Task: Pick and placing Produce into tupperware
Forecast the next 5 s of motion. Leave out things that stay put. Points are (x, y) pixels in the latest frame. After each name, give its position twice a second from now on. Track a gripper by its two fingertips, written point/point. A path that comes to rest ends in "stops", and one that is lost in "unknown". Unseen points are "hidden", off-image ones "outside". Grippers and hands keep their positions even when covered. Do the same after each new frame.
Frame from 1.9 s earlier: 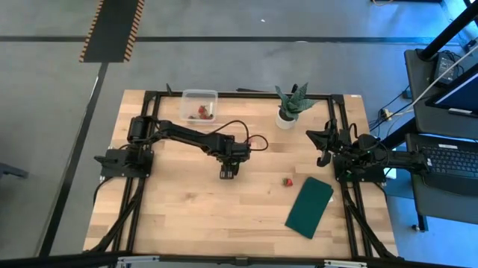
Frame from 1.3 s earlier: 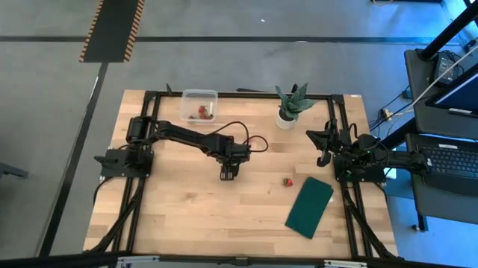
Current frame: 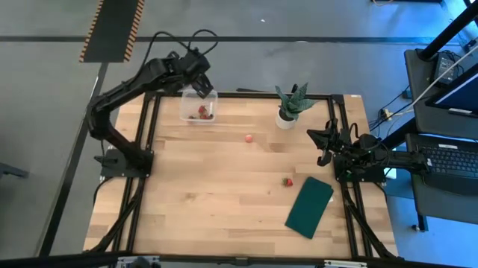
robot's left gripper: (191, 67)/(200, 76) (194, 83)/(201, 91) (196, 102)/(202, 110) (196, 103)/(202, 111) (191, 99)/(200, 110) (201, 101)/(207, 114) (210, 112)/(215, 126) (235, 116)/(241, 133) (238, 130)/(240, 148) (210, 135)/(210, 152) (206, 136)/(206, 154)
robot's right gripper: (307, 131)/(308, 130) (308, 131)/(308, 130) (308, 131)/(308, 130) (308, 131)/(308, 130) (308, 131)/(308, 130) (308, 131)/(308, 130) (308, 132)/(308, 131) (313, 141)/(313, 140) (305, 150)/(305, 149) (293, 163)/(293, 162) (287, 180)/(287, 180)

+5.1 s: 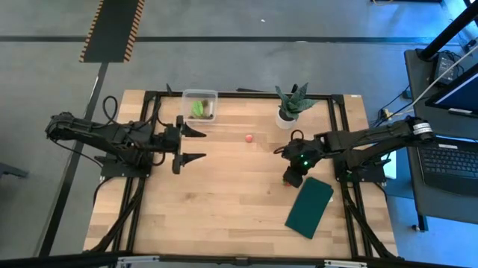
robot's right gripper: (284, 181)/(285, 181) (282, 183)/(285, 177) (283, 197)/(284, 187) (290, 188)/(297, 179) (289, 190)/(294, 179) (286, 191)/(292, 180) (288, 187)/(291, 181) (288, 188)/(291, 181) (288, 188)/(291, 182) (287, 189)/(290, 183) (263, 172)/(265, 167)

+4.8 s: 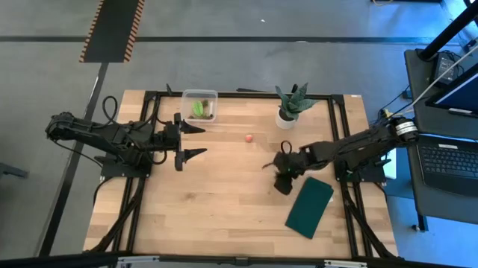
red strawberry: hidden hidden hidden (219, 132) (220, 144) (217, 145) (217, 145) (216, 147) (214, 150) stops
robot's left gripper: (205, 131)/(207, 148) (205, 131)/(207, 148) (203, 129)/(205, 147) (192, 121)/(192, 139) stops
robot's right gripper: (277, 182)/(280, 177) (248, 144)/(249, 138) (232, 120)/(235, 113) (218, 137)/(220, 130) (220, 149)/(222, 144) (215, 150)/(218, 144) (215, 150)/(218, 144) (216, 150)/(219, 145) (216, 151)/(219, 144) (217, 134)/(219, 125) (252, 122)/(255, 112)

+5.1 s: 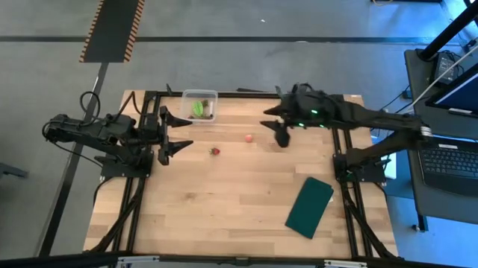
robot's left gripper: (192, 123)/(193, 141) (206, 126)/(209, 144) (209, 130)/(211, 145) (213, 140)/(214, 154) (216, 144)/(217, 156) (216, 144)/(217, 155) (217, 147)/(219, 158) stops
robot's right gripper: (260, 123)/(263, 114) (293, 132)/(295, 125) (295, 135)/(296, 128) (295, 135)/(296, 128) (295, 137)/(295, 130) stops

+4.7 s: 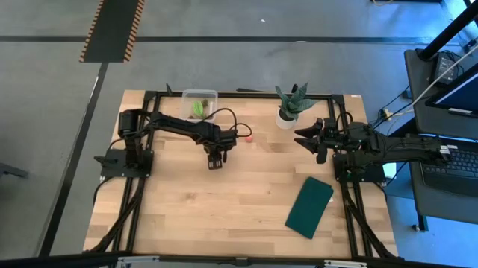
robot's left gripper: (216, 149)/(217, 156) (214, 149)/(215, 155) (208, 130)/(210, 136) (202, 98)/(206, 103) (197, 95)/(202, 99) (203, 100)/(206, 102) (225, 105)/(226, 108) (234, 112)/(235, 127) (237, 117)/(238, 133) (251, 118)/(252, 134) (252, 126)/(253, 139)

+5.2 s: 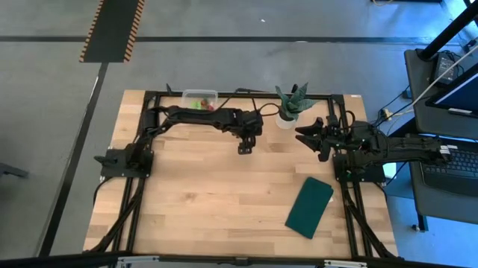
small pink fruit: hidden hidden hidden hidden hidden hidden hidden hidden (249, 109) (204, 76) hidden
robot's left gripper: (251, 130)/(251, 143) (248, 130)/(249, 143) (250, 130)/(252, 143) (250, 133)/(251, 144) (249, 134)/(250, 144) (249, 136)/(250, 142) (249, 136)/(250, 141) (249, 136)/(250, 141) (251, 109)/(252, 115) (206, 73)/(210, 79) (194, 85)/(198, 91)

